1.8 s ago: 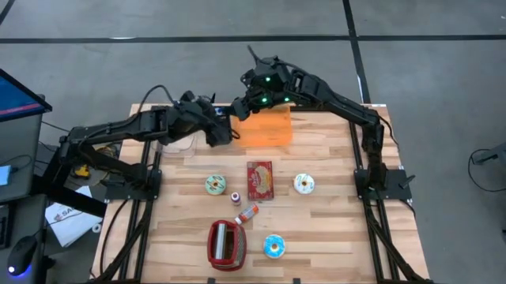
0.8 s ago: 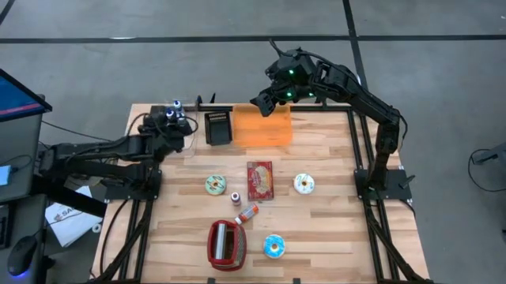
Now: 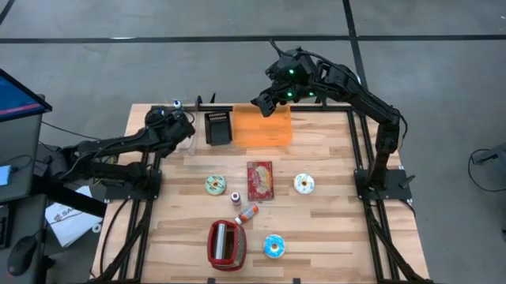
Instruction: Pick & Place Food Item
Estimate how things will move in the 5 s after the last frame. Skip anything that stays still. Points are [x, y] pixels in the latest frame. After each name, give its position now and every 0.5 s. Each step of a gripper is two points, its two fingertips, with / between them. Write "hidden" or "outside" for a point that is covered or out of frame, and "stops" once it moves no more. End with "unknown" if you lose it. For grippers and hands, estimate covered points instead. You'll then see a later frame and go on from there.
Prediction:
blue and white bottle: [170, 119] [176, 120] [182, 120] stops
robot's left gripper: [159, 113]/[164, 111] [158, 113]/[162, 110] [160, 114]/[165, 112] [160, 115]/[165, 112] [159, 115]/[165, 111] [161, 115]/[168, 111] [157, 111]/[164, 107] [173, 105]/[180, 104] [203, 124]/[205, 128] [195, 118]/[195, 123] [194, 111]/[195, 118]
robot's right gripper: [252, 102]/[261, 94] [254, 105]/[263, 98] [254, 106]/[263, 99] [252, 108]/[262, 102] [252, 109]/[262, 102] [252, 110]/[261, 103] [251, 112]/[260, 104] [254, 114]/[263, 105] [273, 130]/[280, 118] [260, 178]/[260, 164] [253, 186]/[252, 173]

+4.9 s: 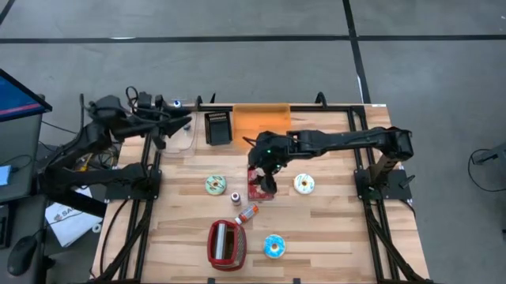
robot's left gripper: [192, 111]/[193, 118] [211, 143]/[211, 151] [230, 172]/[226, 180] [235, 187]/[230, 193] [239, 194]/[233, 200] [238, 195]/[232, 201] [239, 194]/[232, 201] [241, 192]/[233, 201] [242, 194]/[235, 202] [240, 197]/[234, 203] [241, 186]/[238, 191]
robot's right gripper: [250, 185]/[249, 172] [267, 183]/[267, 171] [275, 175]/[278, 164] [287, 165]/[291, 154] [293, 164]/[298, 154] [296, 163]/[301, 154] [297, 166]/[302, 156] stops

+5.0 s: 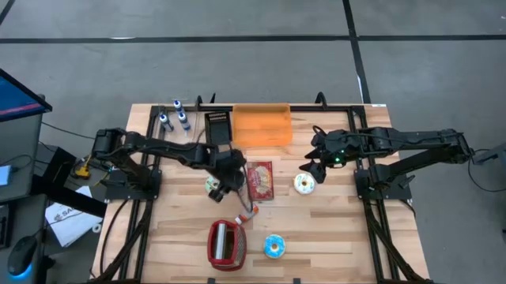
robot's left gripper: [241, 186]/[238, 191] [221, 131]/[222, 137] [182, 119]/[186, 122] [172, 131]/[178, 131] [166, 132]/[171, 130] [163, 129]/[168, 128] [165, 131]/[170, 131] [164, 129]/[172, 127] [175, 133]/[183, 133] [194, 150]/[197, 153] [196, 149]/[198, 152]
robot's right gripper: [299, 167]/[305, 158] [297, 163]/[303, 154] [296, 156]/[302, 148] [296, 155]/[302, 147] [296, 155]/[302, 147] [296, 155]/[302, 147] [296, 154]/[302, 146] [296, 154]/[302, 146] [296, 153]/[303, 146] [296, 156]/[302, 147] [297, 160]/[303, 151]

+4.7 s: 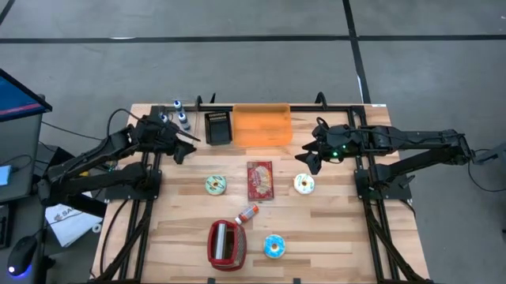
orange bottle with white cap: [247, 214] [247, 214] [247, 214] [247, 214] [247, 214] [247, 214] [247, 210] [246, 188] [247, 162] [250, 148] [250, 148]
robot's left gripper: [193, 146]/[196, 149] [198, 152]/[200, 156] [205, 169]/[205, 173] [208, 172]/[209, 176] [208, 174]/[208, 178] [207, 174]/[208, 179] [208, 174]/[208, 179] [208, 169]/[209, 174] [219, 148]/[221, 151] [233, 146]/[235, 160] [233, 140]/[235, 156]
robot's right gripper: [295, 157]/[302, 148] [297, 160]/[303, 151] [281, 184]/[282, 171] [265, 208]/[263, 196] [254, 216]/[247, 204] [254, 220]/[247, 208] [252, 214]/[248, 208] [247, 199]/[245, 193] [255, 161]/[254, 155] [258, 150]/[258, 143] [257, 156]/[257, 148]

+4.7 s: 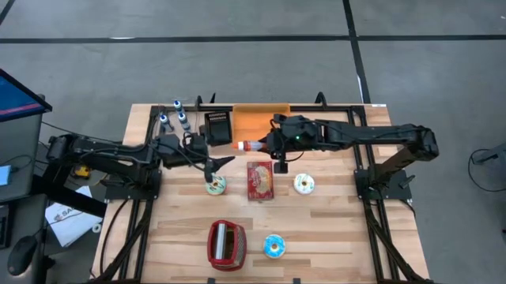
orange bottle with white cap: [251, 146] [249, 150] [247, 152] [247, 152] [247, 152] [247, 151] hidden hidden hidden [182, 135] [183, 135]
robot's left gripper: [233, 142]/[235, 157] [235, 144]/[237, 159] [238, 145]/[240, 160] [239, 147]/[239, 159] [239, 148]/[239, 157] [238, 146]/[239, 151] [227, 137]/[230, 141] [173, 123]/[178, 125] [174, 128]/[179, 129] [181, 131]/[186, 131] [180, 131]/[187, 132]
robot's right gripper: [258, 150]/[258, 143] [256, 157]/[256, 150] [254, 156]/[254, 149] [254, 156]/[254, 149] [254, 155]/[254, 149] [253, 156]/[253, 148] [251, 151]/[252, 135] [261, 137]/[265, 124] [260, 137]/[265, 124] [261, 138]/[265, 125] [260, 142]/[264, 129]

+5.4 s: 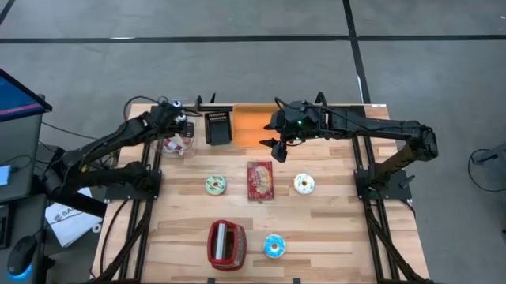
green frosted donut: [215, 185] [215, 185] [215, 185] [215, 185] [215, 185] [216, 184] [218, 167] [217, 130] [218, 115] [218, 118] [217, 120]
robot's left gripper: [178, 125]/[186, 126] [200, 138]/[201, 144] [207, 168]/[207, 177] [215, 171]/[214, 182] [217, 172]/[215, 182] [217, 175]/[216, 182] [219, 166]/[219, 171] [212, 118]/[215, 123] [214, 105]/[217, 110] [215, 112]/[217, 117] [215, 113]/[217, 118]
robot's right gripper: [260, 142]/[264, 129] [276, 153]/[280, 140] [280, 159]/[285, 149] [288, 143]/[294, 135] [288, 145]/[295, 136] [289, 147]/[295, 138] [289, 147]/[295, 139] [288, 145]/[295, 137] [289, 144]/[296, 135] [288, 140]/[295, 132] [286, 138]/[294, 129]

